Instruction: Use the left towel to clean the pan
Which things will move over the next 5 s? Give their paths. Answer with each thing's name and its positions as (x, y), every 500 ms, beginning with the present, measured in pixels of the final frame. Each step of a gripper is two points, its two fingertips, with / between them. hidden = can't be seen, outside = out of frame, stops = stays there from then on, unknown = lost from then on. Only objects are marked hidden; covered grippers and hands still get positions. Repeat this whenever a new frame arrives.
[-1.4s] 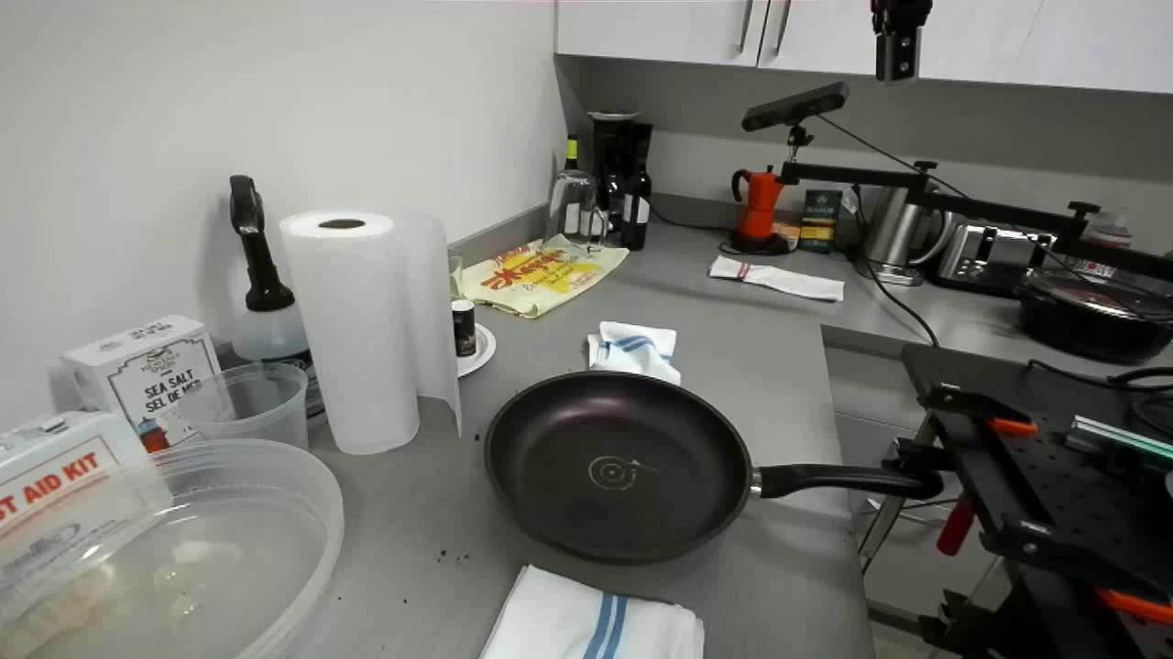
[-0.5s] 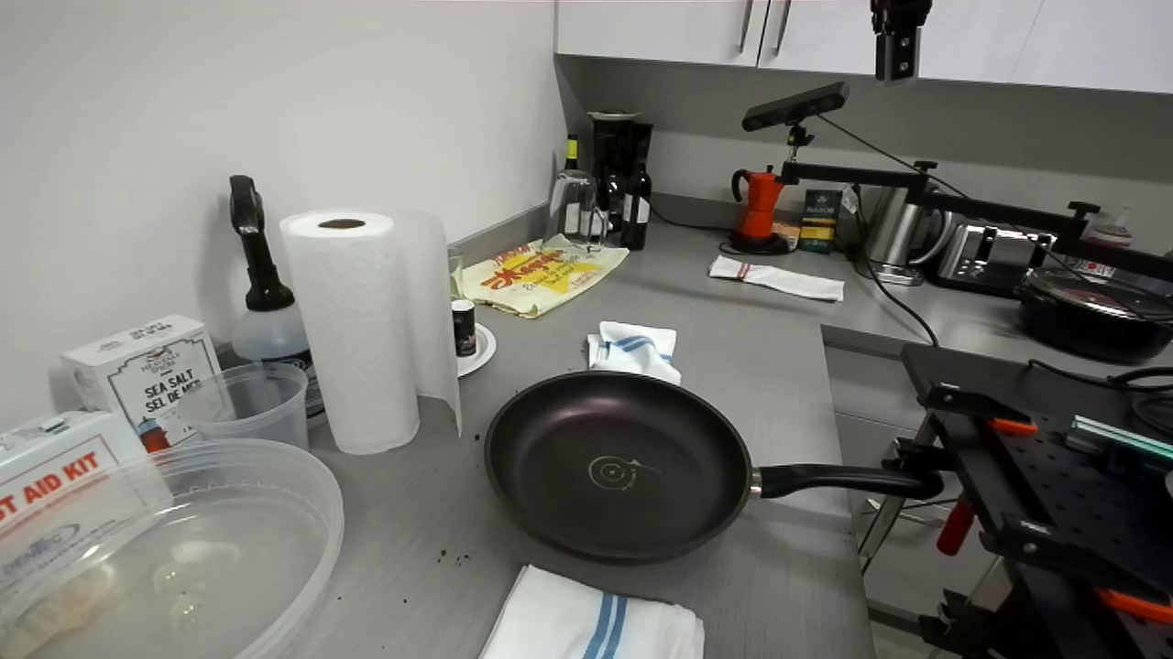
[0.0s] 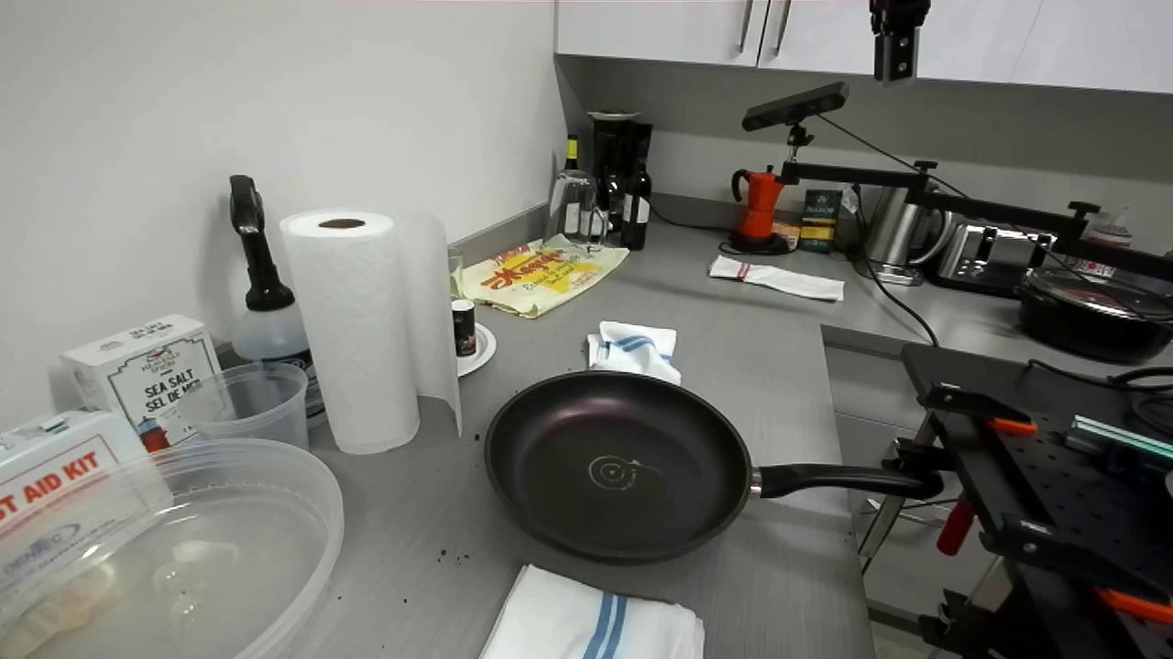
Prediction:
gripper: (885, 77)/(893, 88) (822, 147)/(827, 160) (745, 286)/(755, 320) (669, 373)/(671, 422) (611, 425)/(603, 482) (600, 483)/(597, 557) (618, 539)/(647, 629) (597, 573)/outside (583, 583)/outside (578, 603)/outside (576, 620)/outside

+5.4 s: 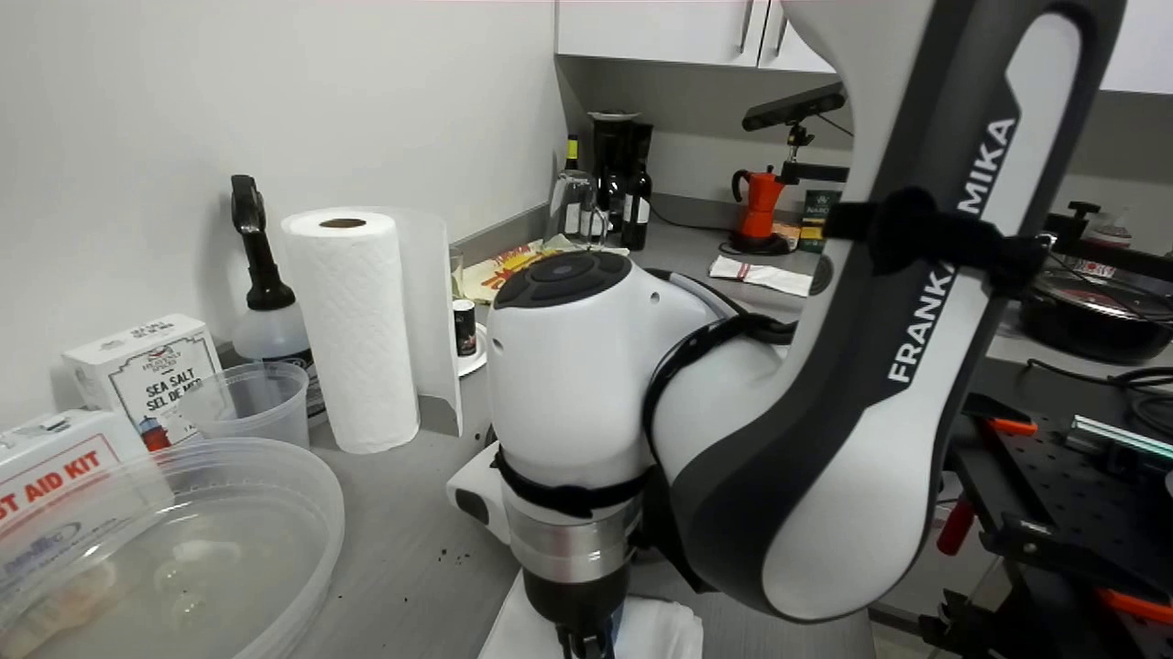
white towel with blue stripes: (592, 633) (592, 633) (591, 633) (590, 631) (586, 629) (578, 628) (574, 628) (572, 627) (556, 621) (536, 608) (543, 597)
gripper: (570, 623)/outside (570, 623)/outside (576, 651)/outside outside outside (568, 651)/outside (564, 650)/(565, 654) (565, 650)/(565, 653) (548, 631)/(549, 635) (520, 589)/(520, 592) (536, 573)/(536, 576)

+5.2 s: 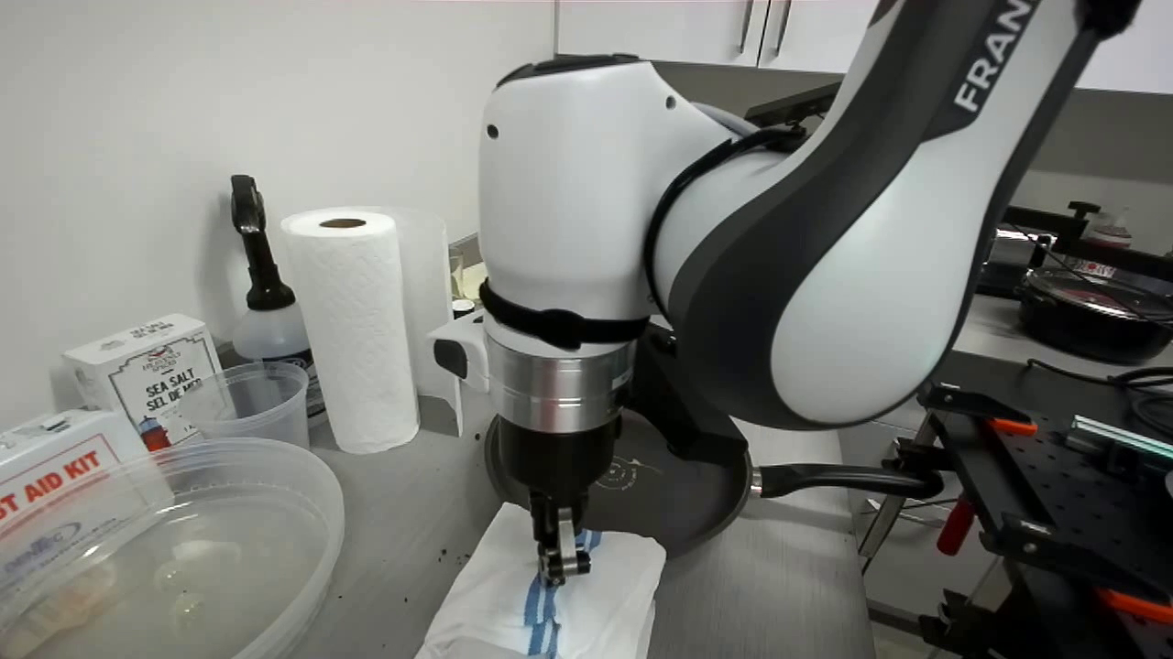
white towel with blue stripes: (546, 593) (563, 604) (568, 626) (561, 632) stops
gripper: (549, 575)/(549, 579) (573, 602)/(574, 605) (572, 649)/(573, 652) (561, 657)/outside (557, 636)/outside (543, 619)/outside (566, 650)/outside outside (560, 656)/outside (570, 640)/outside (583, 651)/outside

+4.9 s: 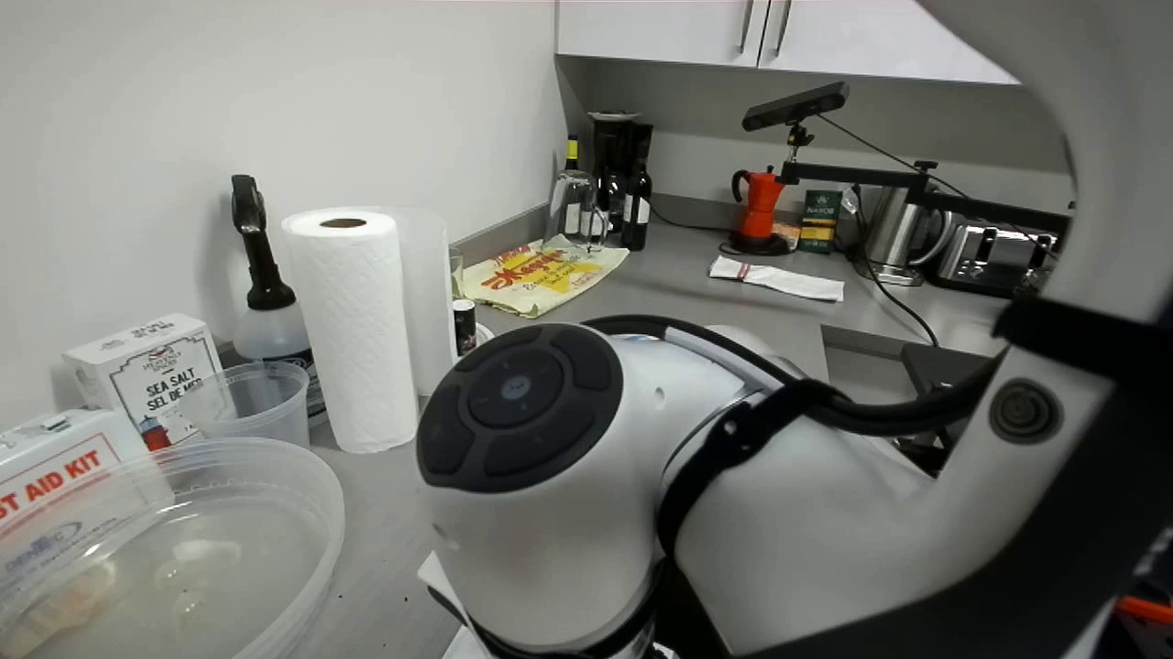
white towel with blue stripes: (559, 637) (562, 640) (566, 644) (566, 644) (562, 640) (561, 639) (557, 635) (524, 601) (526, 504) (572, 371) (585, 308)
gripper: (582, 649)/outside outside outside outside outside outside outside (538, 595)/(539, 613) (548, 468)/(549, 482) (594, 309)/(594, 317) (608, 277)/(607, 283)

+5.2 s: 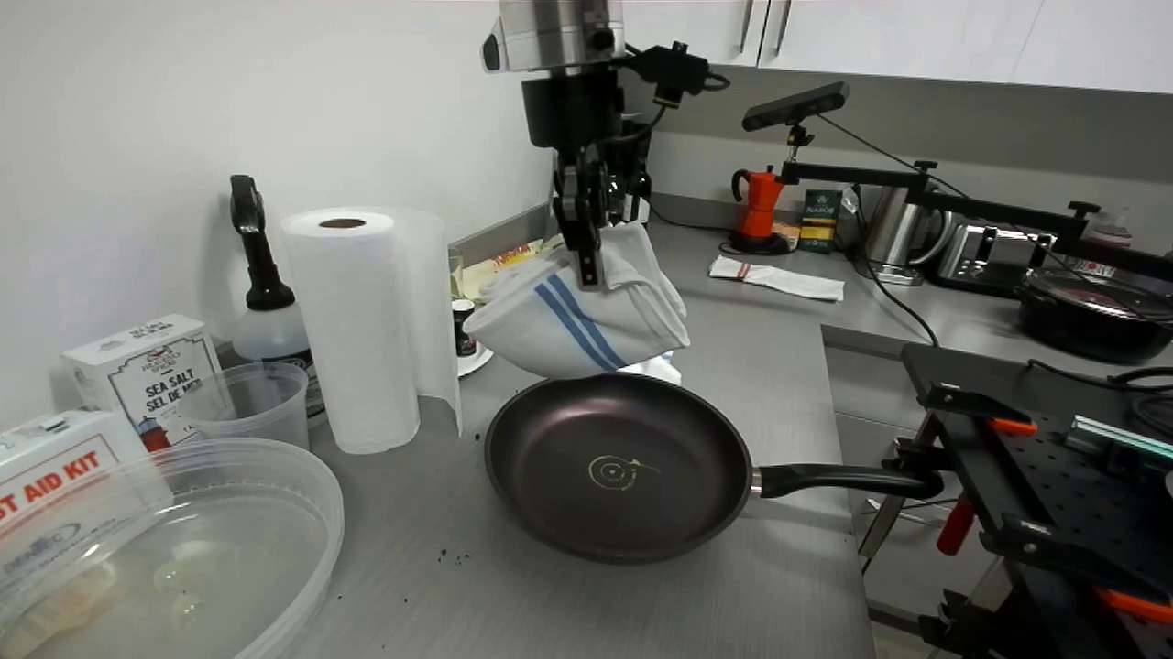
white towel with blue stripes: (579, 308) (562, 309) (571, 330) (582, 353) (588, 366) (579, 397) (594, 436) (610, 467) (617, 486) (619, 500) (615, 505)
gripper: (594, 280)/(592, 286) (571, 284)/(568, 290) (578, 295)/(573, 299) (587, 327)/(582, 331) (593, 343)/(588, 347) (580, 368)/(573, 372) (599, 413)/(592, 417) (612, 453)/(606, 457) (624, 479)/(618, 484) (625, 507)/(619, 513) (611, 516)/(604, 522)

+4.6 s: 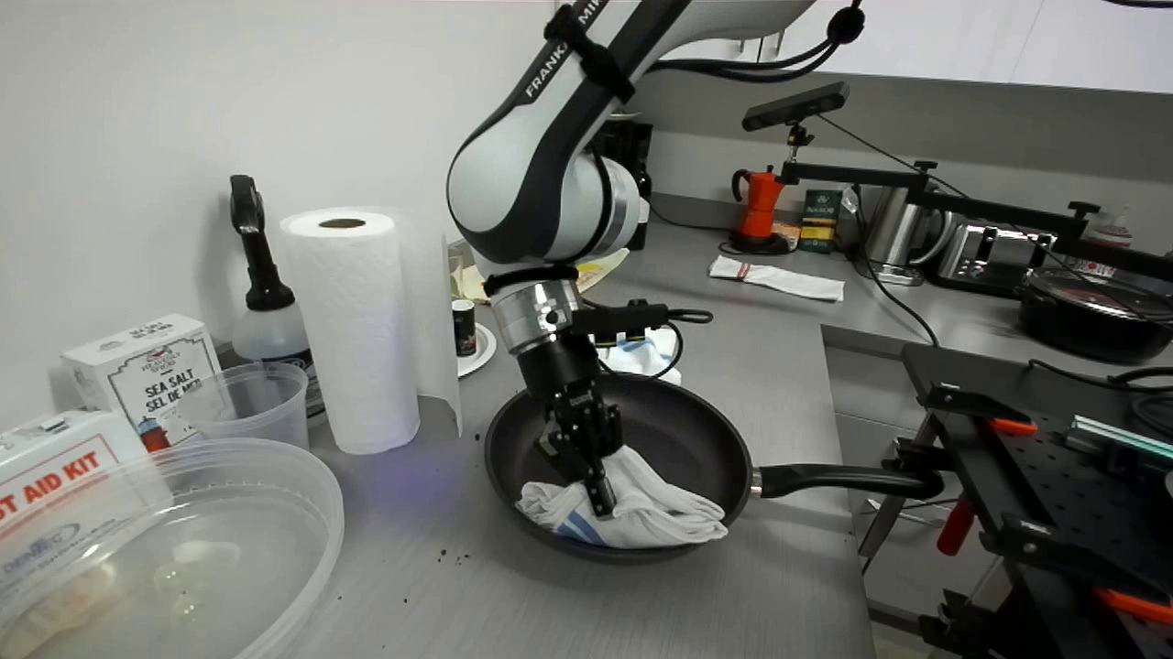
white towel with blue stripes: (619, 503) (614, 506) (609, 505) (611, 488) (620, 456) (630, 418) (624, 380) (597, 343) (563, 341) (531, 387) (500, 433)
gripper: (622, 510)/(616, 516) (609, 517)/(603, 523) (606, 525)/(600, 531) (614, 514)/(608, 520) (628, 462)/(624, 468) (642, 423)/(639, 429) (631, 396)/(629, 402) (603, 334)/(601, 340) (564, 299)/(561, 305) (532, 333)/(530, 341) (506, 396)/(505, 408)

